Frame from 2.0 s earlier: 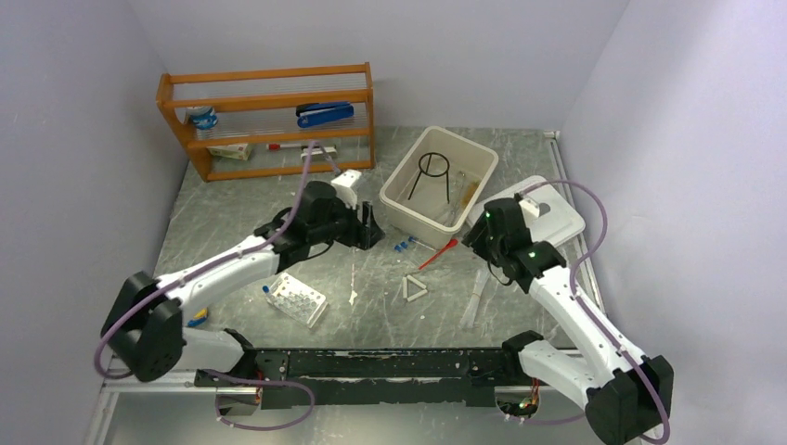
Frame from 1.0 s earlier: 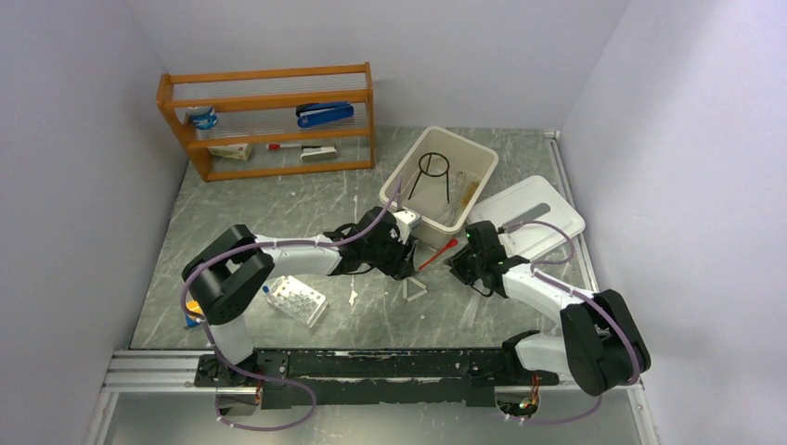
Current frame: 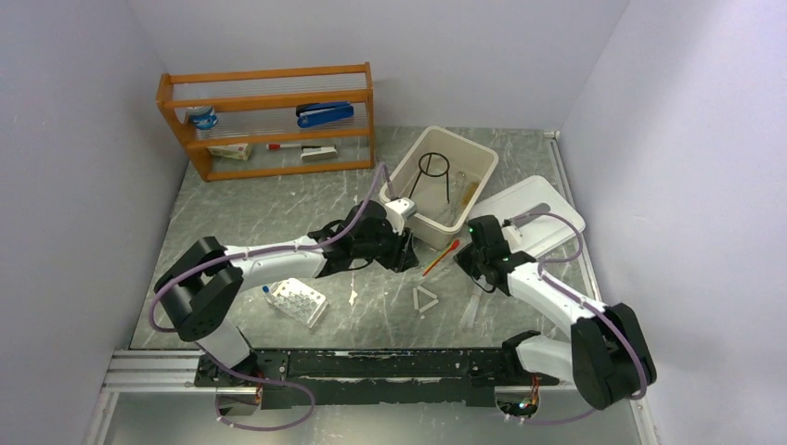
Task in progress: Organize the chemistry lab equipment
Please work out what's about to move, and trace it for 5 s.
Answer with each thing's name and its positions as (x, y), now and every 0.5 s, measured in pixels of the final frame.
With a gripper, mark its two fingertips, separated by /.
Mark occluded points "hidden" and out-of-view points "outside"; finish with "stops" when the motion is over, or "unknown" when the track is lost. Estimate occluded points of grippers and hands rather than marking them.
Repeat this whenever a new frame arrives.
robot's left gripper: (410, 257)/(418, 264) (412, 252)/(426, 262) (424, 266)/(429, 269) (429, 275)/(429, 275) (428, 277)/(429, 277) (425, 268)/(438, 276) (396, 226)/(415, 237) (356, 204)/(380, 214) (350, 207)/(374, 217) (349, 210)/(373, 220) (349, 210)/(378, 223)
robot's right gripper: (457, 258)/(457, 258) (453, 243)/(453, 243) (446, 240)/(446, 240) (446, 239)/(453, 246) (442, 245)/(446, 249) (449, 256)/(449, 256) (475, 217)/(475, 218) (458, 173)/(459, 173) (452, 190)/(453, 190) (452, 185)/(462, 190) (482, 193)/(502, 206)

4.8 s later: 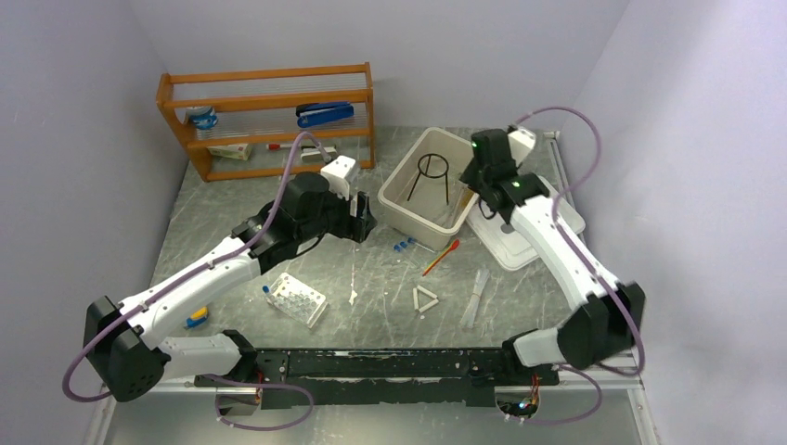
bundle of clear pipettes: (475, 297) (475, 297) (475, 298) (475, 287) (474, 224) (455, 200) stops
robot's right gripper: (471, 174)/(486, 184) (480, 257)/(502, 272) (472, 290)/(487, 301) (481, 281)/(485, 284) (481, 206)/(486, 209) (457, 184)/(462, 188) (452, 190)/(459, 194) (449, 179)/(462, 186) (470, 189)/(488, 199) (457, 256)/(471, 265) (451, 249)/(457, 254)

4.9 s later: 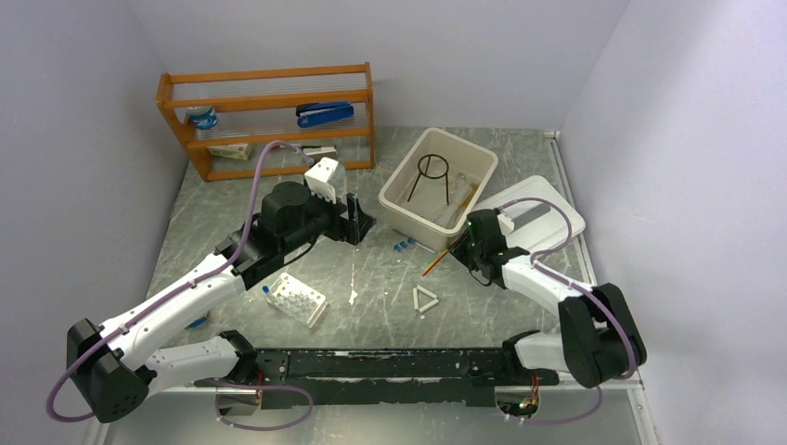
multicolored plastic spatula set: (441, 257) (441, 257) (444, 259) (447, 263) (447, 264) (454, 272) (464, 284) (465, 284) (466, 229) (453, 203) (445, 205)
robot's right gripper: (451, 248)/(457, 253) (451, 243)/(458, 249) (457, 245)/(459, 247) (462, 256)/(471, 262) (453, 252)/(461, 257) (459, 258)/(461, 259) (463, 269)/(469, 272) (465, 268)/(466, 268) (476, 206)/(477, 206) (458, 185)/(458, 185) (454, 190)/(454, 190)

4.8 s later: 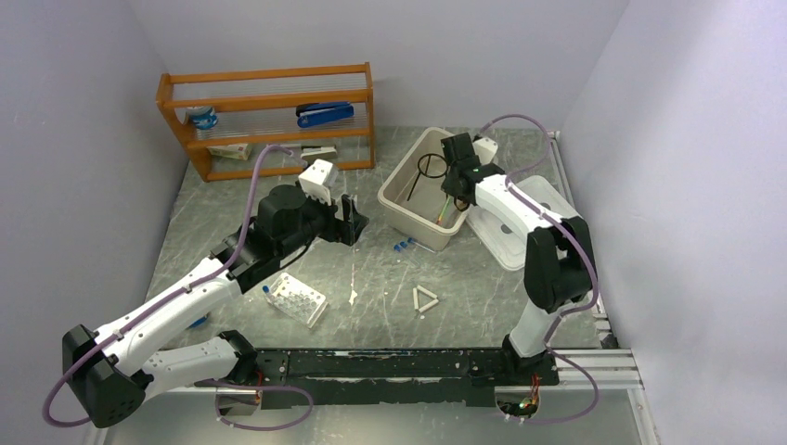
white clay triangle: (424, 299) (424, 299) (424, 299) (424, 299) (421, 294) (400, 267) (378, 240) (379, 218) (397, 201) hidden (409, 207)
robot's left gripper: (338, 207)/(367, 219) (338, 208)/(366, 219) (337, 209)/(366, 220) (327, 199)/(358, 208) (322, 201)/(353, 209) (322, 202)/(354, 210) (315, 199)/(348, 207) (304, 192)/(338, 200) (309, 196)/(343, 204) stops
robot's right gripper: (454, 189)/(455, 190) (452, 184)/(459, 188) (450, 170)/(465, 176) (407, 250)/(426, 246) (423, 291)/(433, 287) (412, 291)/(420, 287) (394, 269)/(395, 269) (416, 169)/(416, 169) (412, 191)/(413, 191) (407, 200)/(410, 200) (403, 189)/(416, 190)

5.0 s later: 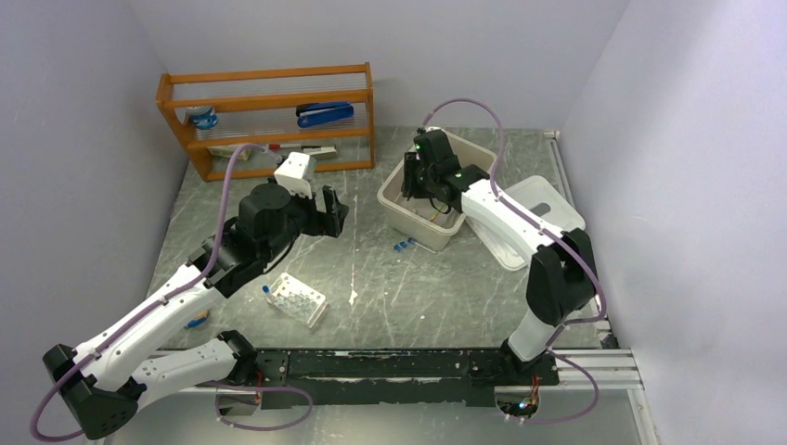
blue-capped test tube: (412, 250) (412, 250) hidden hidden hidden hidden hidden hidden hidden (369, 221) (359, 199)
robot's left gripper: (313, 199)/(346, 207) (305, 195)/(339, 202) (267, 186)/(307, 183) (269, 192)/(308, 189) (270, 192)/(310, 190) (271, 192)/(311, 190) (274, 194)/(313, 192) (274, 196)/(313, 193) (274, 196)/(313, 194) (292, 214)/(327, 211) (334, 214)/(358, 218)
robot's right gripper: (403, 189)/(416, 189) (380, 225)/(389, 221) (391, 255)/(404, 249) (389, 254)/(403, 247) (384, 258)/(396, 251) (395, 254)/(405, 247) (398, 260)/(406, 252) (395, 262)/(401, 257) (384, 255)/(387, 253) (369, 223)/(372, 222) (355, 194)/(359, 193)

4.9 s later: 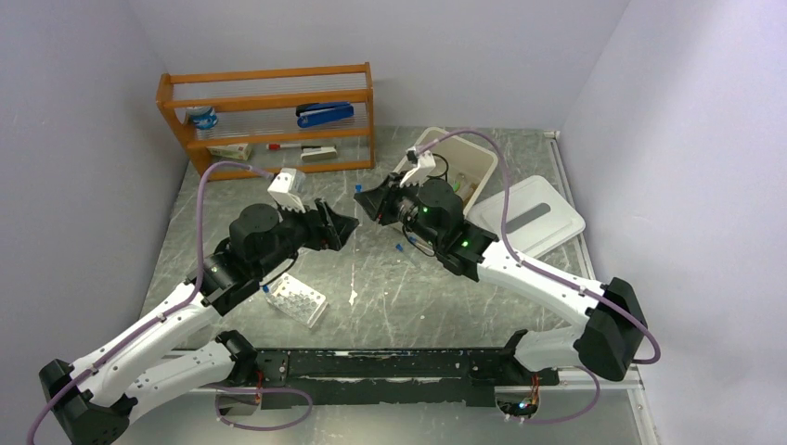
blue-capped test tube: (359, 199) (358, 200) (357, 201) (357, 204) (358, 207) (341, 227) (308, 265) (283, 290) (274, 292) stops
robot's left gripper: (330, 215)/(356, 219) (355, 215)/(360, 217) (357, 218)/(358, 219) (354, 220)/(355, 220) (328, 207)/(350, 214) (251, 141)/(284, 140) (260, 143)/(294, 145) (261, 151)/(296, 152) stops
robot's right gripper: (357, 194)/(361, 194) (353, 196)/(356, 195) (350, 197)/(361, 197) (351, 194)/(357, 194) (355, 192)/(359, 192) (330, 217)/(334, 215) (293, 261)/(297, 258) (279, 293)/(282, 289) (265, 290)/(268, 285) stops

